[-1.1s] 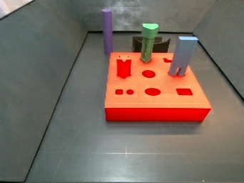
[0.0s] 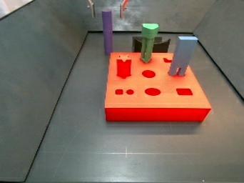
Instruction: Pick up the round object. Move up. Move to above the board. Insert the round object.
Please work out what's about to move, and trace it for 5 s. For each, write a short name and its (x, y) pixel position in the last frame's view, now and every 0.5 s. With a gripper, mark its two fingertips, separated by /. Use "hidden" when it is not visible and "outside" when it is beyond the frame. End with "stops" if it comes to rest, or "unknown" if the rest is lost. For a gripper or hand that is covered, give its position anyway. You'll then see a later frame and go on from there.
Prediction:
purple cylinder: (108, 32) (108, 32) (109, 31) (108, 32) (108, 26) (105, 16) (94, 4) (88, 0) (90, 0) (99, 0) (111, 0)
gripper: (121, 18)/(97, 18) (120, 24)/(97, 24) (115, 24)/(104, 24) (114, 24)/(104, 24) (115, 18)/(104, 18) (112, 7)/(101, 7) outside outside outside outside outside

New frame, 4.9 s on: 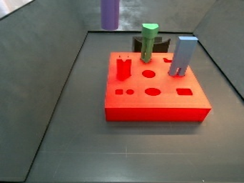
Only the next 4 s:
purple cylinder: (110, 0) (116, 0) (131, 4) (143, 15) (156, 28) (161, 36) (156, 42) (150, 50) (148, 57)
gripper: outside outside outside outside (169, 13)/(150, 12) (175, 27)/(157, 25) (167, 36)/(150, 34) (159, 41)/(143, 39) (158, 55)/(143, 53)

